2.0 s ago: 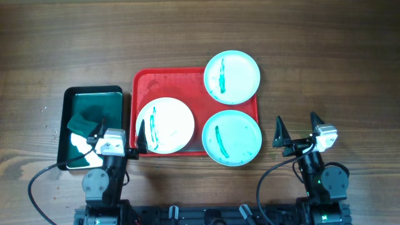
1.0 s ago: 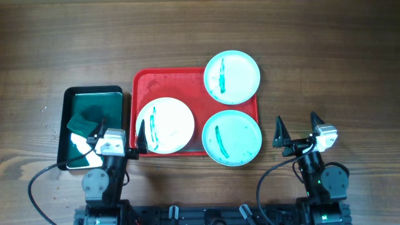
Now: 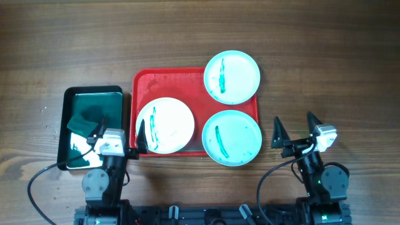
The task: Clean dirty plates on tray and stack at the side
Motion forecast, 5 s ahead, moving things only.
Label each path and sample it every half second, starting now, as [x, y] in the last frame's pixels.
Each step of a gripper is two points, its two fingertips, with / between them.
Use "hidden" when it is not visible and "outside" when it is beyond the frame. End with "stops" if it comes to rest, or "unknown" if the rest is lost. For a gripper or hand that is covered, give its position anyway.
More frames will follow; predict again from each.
white plate: [165, 126] [165, 126] [165, 126] [165, 126] [166, 125] [162, 116] [161, 107] [162, 106] [162, 107] [162, 107] [162, 110]
green sponge: [82, 126] [82, 126] [87, 129] [88, 129] [87, 130] [87, 130] [87, 130] [87, 130] [87, 131] [88, 130] [107, 115]
robot's left gripper: [106, 117]/[141, 120] [105, 115]/[138, 118] [104, 99]/[137, 92] [117, 95]/[146, 85] [89, 104]/[113, 83] [82, 113]/[106, 90] [82, 117]/[107, 93] [83, 125]/[105, 105] [79, 124]/[83, 118] [86, 127]/[87, 126] [89, 102]/[89, 102]
robot's right gripper: [276, 118]/[306, 113] [272, 111]/[303, 100] [244, 101]/[270, 91] [182, 106]/[202, 97] [191, 112]/[200, 111] [184, 111]/[184, 111] [187, 100]/[194, 100] [189, 103]/[189, 103] stops

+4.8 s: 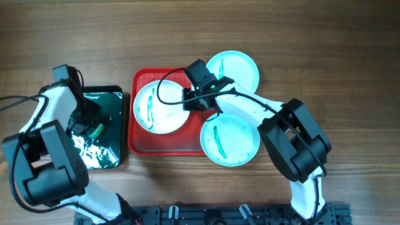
green sponge: [91, 129] [132, 95] [151, 108] [158, 116] [157, 116] [146, 111] [166, 107] [167, 106] [159, 110] [173, 108] [167, 100]
robot's left gripper: [89, 125]/[89, 125] [131, 89]/[131, 89] [152, 103]/[152, 103] [159, 112]/[159, 112] [169, 120]/[169, 120] [154, 98]/[154, 98] [173, 124]/[173, 124] [174, 92]/[174, 92] [153, 113]/[153, 113] [187, 102]/[187, 102] [147, 102]/[147, 102]

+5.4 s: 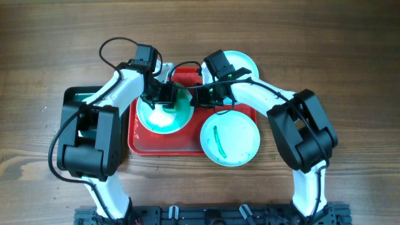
green sponge: [174, 102] [148, 108] [173, 103] [152, 110] [181, 103] [178, 98] [171, 97] [155, 115] [177, 118] [162, 107] [145, 89]
robot's left gripper: [174, 99]/[175, 99] [150, 105]/[150, 105] [182, 98]/[183, 98] [146, 107]/[147, 107] [183, 102]/[183, 102] [165, 89]/[165, 89] [171, 92]/[171, 92] [153, 119]/[153, 118] [184, 122]/[184, 122] [143, 113]/[143, 113] [143, 80]/[143, 79]

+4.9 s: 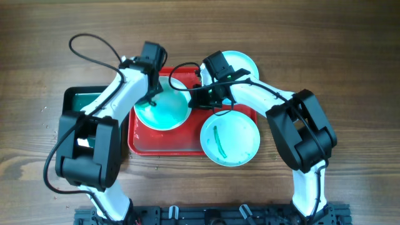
white plate: [162, 103] [168, 105] [178, 93] [184, 75] [183, 69] [185, 71] [177, 91] [230, 86] [290, 81] [297, 96] [298, 99]
green sponge: [150, 99] [133, 76] [126, 79] [127, 81] [127, 83] [127, 83] [127, 83] [128, 83] [131, 83] [133, 83] [137, 83]
robot's left gripper: [141, 93]/[141, 93] [133, 69]/[133, 69] [123, 71]/[123, 71] [123, 72]/[123, 72] [123, 74]/[123, 74] [123, 74]/[123, 74] [123, 74]/[123, 74] [125, 76]/[126, 76] [130, 76]/[130, 76] [130, 75]/[130, 75] [137, 75]/[137, 75]
robot's right gripper: [191, 105]/[191, 105] [189, 106]/[189, 106] [206, 87]/[206, 87] [207, 70]/[207, 70] [201, 69]/[201, 69] [197, 64]/[198, 64] [188, 86]/[188, 86] [247, 75]/[247, 75] [335, 89]/[335, 89] [320, 107]/[332, 115] [269, 115]/[282, 118]

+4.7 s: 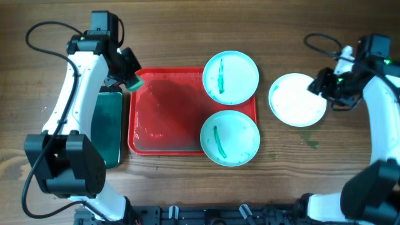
teal plate: [230, 138] [230, 138] [230, 141] [217, 134] [181, 114] [173, 114] [172, 110] stops
green sponge: [134, 83] [139, 83] [139, 82] [139, 81] [139, 81] [139, 81] [139, 80] [145, 87] [153, 96] [158, 103] [167, 105]
robot's left gripper: [131, 75]/[131, 75] [137, 75]/[137, 75] [137, 74]/[137, 74] [137, 73]/[137, 73] [137, 73]/[137, 73] [137, 73]/[137, 73] [137, 72]/[137, 72] [138, 81]/[138, 81] [153, 90]/[153, 90] [158, 96]/[158, 96] [186, 107]/[186, 107]
robot's right gripper: [310, 89]/[323, 96] [253, 126]/[266, 126] [257, 135]/[262, 135] [249, 131]/[250, 131] [207, 116]/[207, 116] [195, 104]/[205, 102] [199, 109]/[199, 109] stops

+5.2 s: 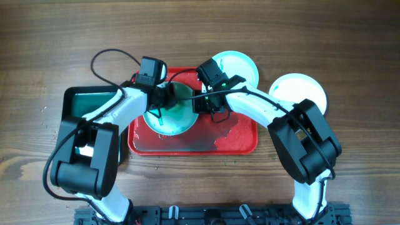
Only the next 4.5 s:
teal plate: [170, 108] [171, 114] [168, 113] [169, 110] [169, 113] [166, 109] [167, 108] [173, 108] [181, 106] [188, 103]
green sponge: [171, 102] [163, 116] [156, 119] [170, 104] [172, 111] [154, 111] [169, 103] [174, 98] [156, 91] [137, 83]
robot's left gripper: [173, 100]/[173, 100] [160, 115]/[160, 115] [169, 124]/[169, 124] [159, 91]/[159, 91] [177, 120]/[177, 120] [155, 112]/[155, 112] [172, 93]/[172, 93] [182, 116]/[182, 116] [134, 75]/[134, 75] [128, 72]/[128, 72]
robot's right gripper: [198, 108]/[198, 108] [197, 109]/[197, 109] [195, 110]/[196, 110] [196, 108]/[197, 108] [196, 110]/[196, 110] [193, 110]/[194, 110] [195, 108]/[196, 108] [196, 108]/[196, 108] [195, 109]/[195, 109] [213, 92]/[213, 92]

